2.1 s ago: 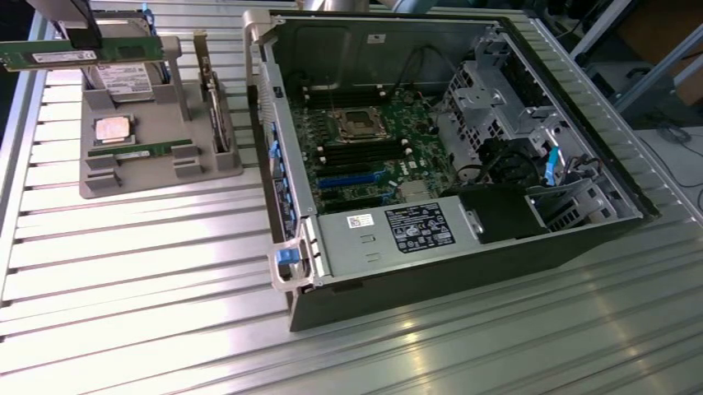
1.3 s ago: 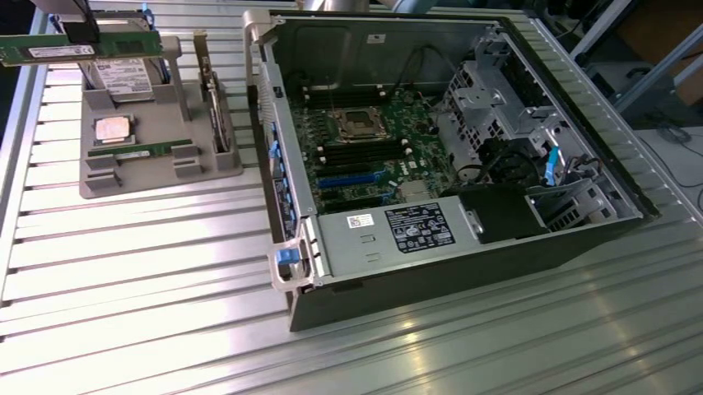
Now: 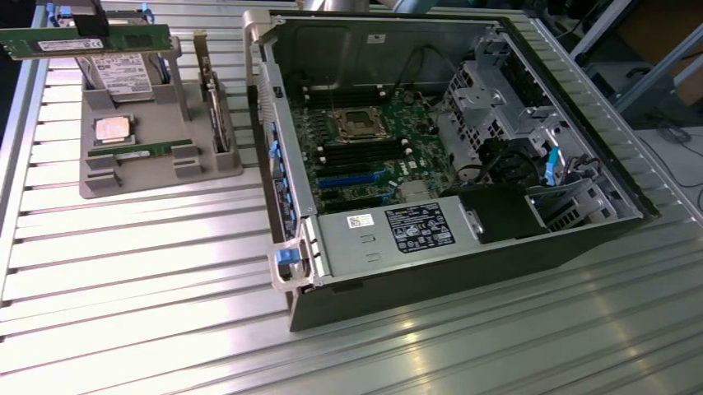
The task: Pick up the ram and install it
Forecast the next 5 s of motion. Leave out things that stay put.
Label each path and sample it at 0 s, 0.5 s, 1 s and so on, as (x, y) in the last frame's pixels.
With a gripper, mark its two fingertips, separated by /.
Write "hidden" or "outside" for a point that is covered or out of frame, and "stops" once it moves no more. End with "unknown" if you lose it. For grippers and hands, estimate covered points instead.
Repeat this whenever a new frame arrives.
green RAM stick: (83, 41) (96, 41) (110, 41) (124, 41) (137, 41) (151, 41) (166, 41) (183, 41) (200, 41) (215, 41) (230, 40)
black robot gripper: (93, 37)/(94, 33) (106, 37)/(108, 32) (120, 36)/(121, 32) (133, 36)/(135, 32) (147, 36)/(148, 32) (161, 36)/(162, 32) (176, 36)/(177, 32) (193, 36)/(193, 32) (210, 36)/(210, 32) (225, 36)/(225, 32) (240, 36)/(240, 32)

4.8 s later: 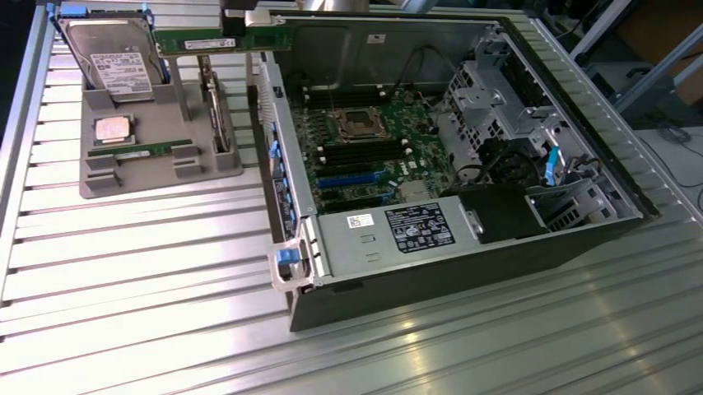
green RAM stick: (224, 41) (240, 40) (255, 40) (271, 40) (284, 39) (299, 39) (316, 39) (332, 39) (344, 39) (356, 39) (367, 39)
black robot gripper: (234, 36)/(234, 32) (250, 36)/(249, 32) (265, 36)/(264, 32) (281, 36)/(279, 32) (294, 36)/(292, 32) (310, 36)/(308, 32) (327, 36)/(324, 32) (344, 36)/(341, 32) (356, 36)/(353, 32) (368, 36)/(364, 32) (379, 36)/(376, 32)

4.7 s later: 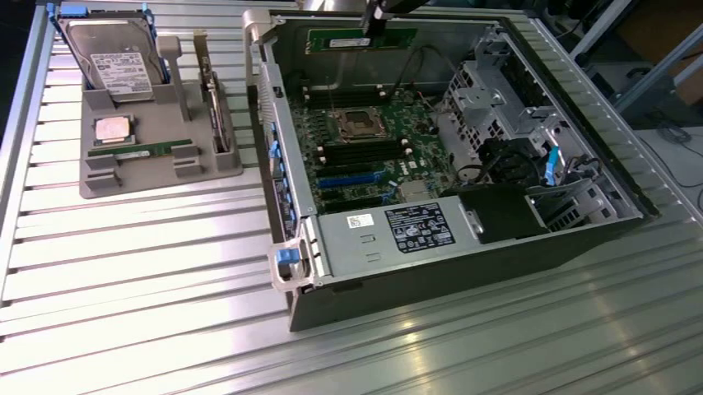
green RAM stick: (360, 39) (371, 39) (382, 39) (388, 39) (398, 39) (409, 39) (419, 39) (429, 39) (439, 39) stops
black robot gripper: (372, 36)/(369, 32) (383, 36)/(380, 32) (394, 36)/(391, 32) (400, 36)/(397, 32) (410, 36)/(406, 32) (421, 37)/(417, 33) (431, 37)/(428, 33) (442, 37)/(438, 33) (451, 37)/(447, 33) stops

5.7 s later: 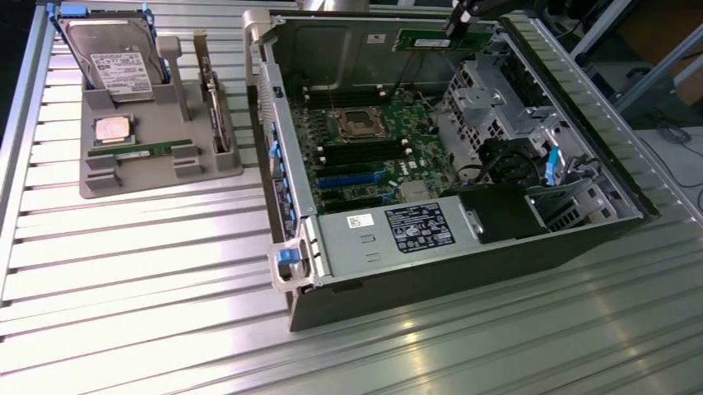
green RAM stick: (443, 41) (440, 45) (439, 48) (438, 52) (436, 55) (435, 58) (434, 60) (433, 63) (432, 65) stops
black robot gripper: (455, 38)/(450, 34) (452, 42)/(448, 38) (451, 46)/(447, 41) (450, 50)/(445, 45) (448, 53)/(444, 48) (447, 55)/(443, 51) (445, 58)/(442, 53) (444, 60)/(440, 56) (443, 63)/(439, 59) stops

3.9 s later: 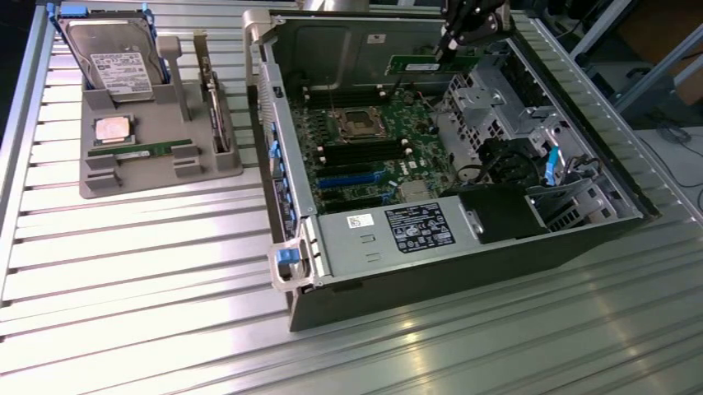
green RAM stick: (432, 65) (431, 67) (430, 69) (429, 71) (429, 73) (428, 75) (427, 76) (427, 78) (426, 80) stops
black robot gripper: (443, 63)/(439, 58) (442, 65)/(439, 60) (441, 67)/(438, 62) (440, 69)/(437, 64) (440, 71)/(436, 66) (439, 72)/(436, 68) (438, 74)/(435, 70) (437, 76)/(434, 71) (436, 78)/(433, 73) stops

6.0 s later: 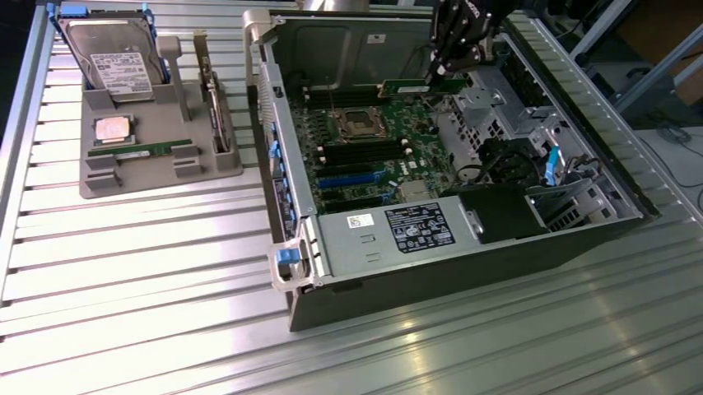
green RAM stick: (423, 88) (422, 90) (422, 92) (421, 94) (419, 96) (418, 99) (417, 101) (416, 103) (415, 106) stops
black robot gripper: (433, 86)/(429, 81) (431, 88)/(428, 83) (431, 90)/(427, 86) (429, 92)/(426, 88) (429, 94)/(425, 90) (428, 96)/(425, 92) (427, 99)/(423, 94) (425, 101)/(422, 97) (424, 104)/(421, 99) stops

